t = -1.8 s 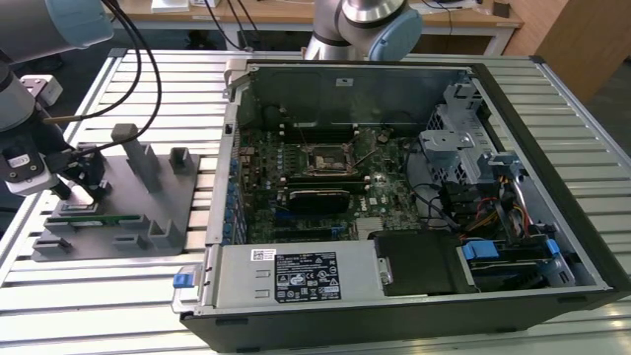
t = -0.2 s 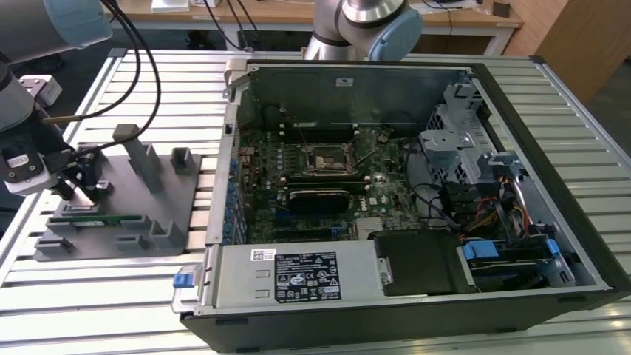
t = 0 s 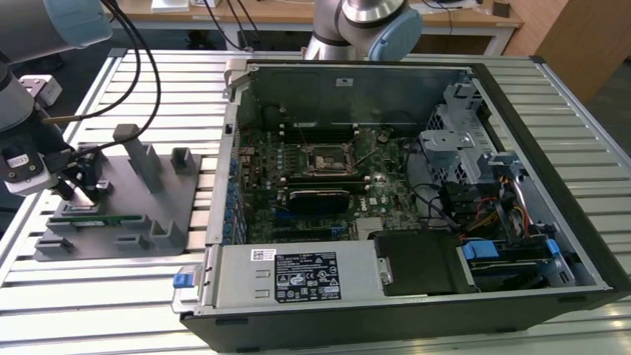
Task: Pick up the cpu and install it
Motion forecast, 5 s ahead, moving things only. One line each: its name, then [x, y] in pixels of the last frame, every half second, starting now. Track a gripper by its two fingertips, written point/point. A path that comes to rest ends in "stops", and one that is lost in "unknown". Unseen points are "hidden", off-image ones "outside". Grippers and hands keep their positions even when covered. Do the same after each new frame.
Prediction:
silver square CPU: [81, 200] [81, 200] [82, 200] [83, 199] [83, 199] [84, 198] [84, 198] [84, 198] [82, 195] [78, 190] [73, 186]
gripper: [97, 203]/[76, 204] [97, 203]/[76, 204] [99, 203]/[73, 204] [100, 202]/[73, 203] [101, 202]/[74, 203] [104, 203]/[73, 204] [105, 203]/[75, 204] [104, 204]/[77, 205] [103, 202]/[76, 204] [99, 198]/[72, 199] [95, 193]/[67, 194]

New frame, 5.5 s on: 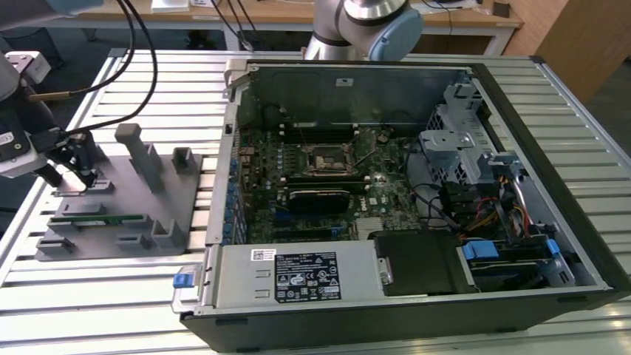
silver square CPU: [70, 183] [68, 182] [66, 179] [63, 175] [61, 172] [57, 169] [54, 166] [51, 162] [48, 159] [45, 155] [41, 152]
gripper: [93, 190]/[65, 191] [92, 189]/[64, 190] [90, 186]/[62, 188] [87, 183]/[58, 184] [85, 180]/[55, 181] [82, 176]/[52, 177] [79, 173]/[49, 174] [76, 170]/[46, 171] [73, 166]/[43, 167] [71, 163]/[40, 164] [68, 160]/[37, 161]

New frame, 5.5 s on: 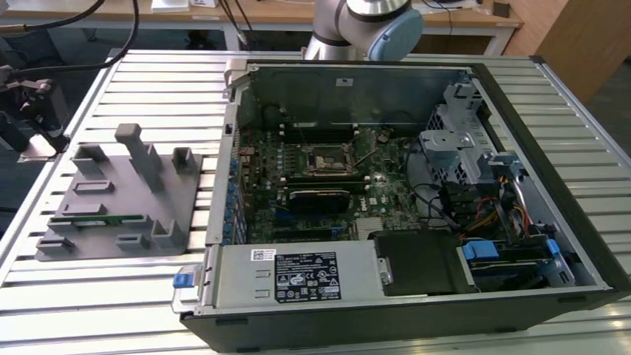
silver square CPU: [37, 149] [31, 141] [24, 134] [15, 122] [5, 108] [1, 95] [2, 88] [5, 86] [22, 86] [41, 86] [59, 86]
gripper: [65, 157]/[34, 158] [62, 152]/[29, 153] [55, 144]/[21, 145] [46, 132]/[11, 133] [36, 119]/[0, 120] [25, 106]/outside [19, 97]/outside [34, 97]/outside [53, 97]/[14, 97] [72, 96]/[34, 97] [87, 96]/[50, 97]

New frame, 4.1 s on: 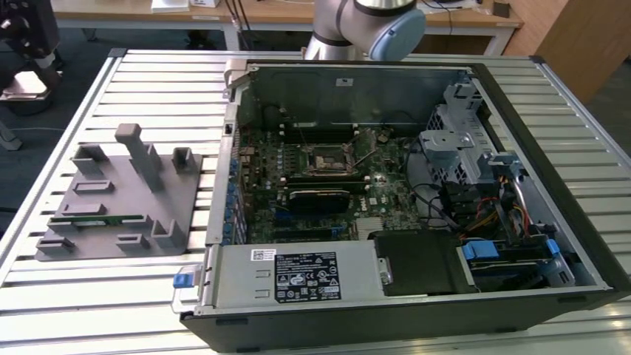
silver square CPU: [26, 86] [45, 86] [63, 86] [85, 86] [105, 86] [124, 86] [142, 86] [161, 86] [183, 86] [202, 86] [218, 86]
gripper: [57, 96]/[19, 97] [75, 96]/[37, 97] [91, 96]/[53, 97] [109, 96]/[71, 97] [127, 96]/[90, 97] [145, 96]/[109, 97] [165, 96]/[128, 96] [184, 96]/[148, 96] [203, 95]/[167, 96] [222, 95]/[186, 96] [239, 95]/[204, 96]

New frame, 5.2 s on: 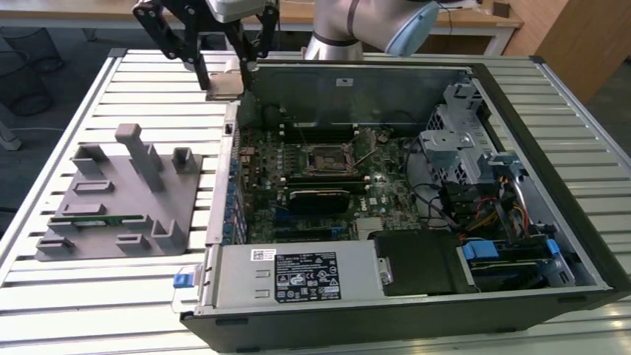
silver square CPU: [225, 86] [245, 86] [263, 86] [281, 86] [299, 86] [317, 86] [324, 86] [331, 86] [333, 87] stops
gripper: [246, 95]/[211, 96] [264, 96]/[230, 96] [283, 96]/[248, 96] [300, 96]/[266, 97] [315, 96]/[282, 96] [329, 95]/[296, 95] [341, 94]/[308, 95] [346, 94]/[313, 95] [349, 94]/[316, 95] stops

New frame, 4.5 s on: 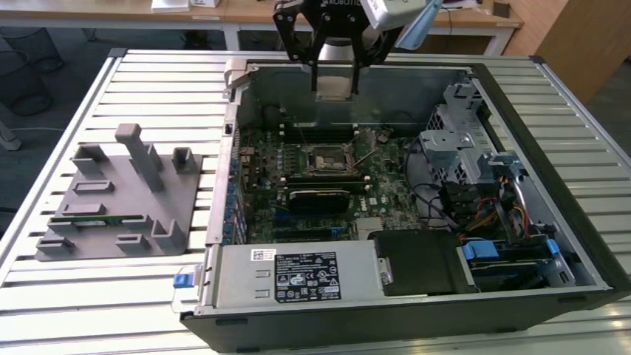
silver square CPU: [333, 89] [333, 91] [333, 92] [332, 94] [332, 96] [331, 97] [331, 98] stops
gripper: [349, 97]/[317, 96] [349, 99]/[317, 97] [349, 102]/[317, 98] [349, 103]/[318, 98] [349, 106]/[318, 99] [349, 108]/[318, 100] [349, 109]/[319, 101] [349, 111]/[319, 102] [348, 112]/[320, 102] stops

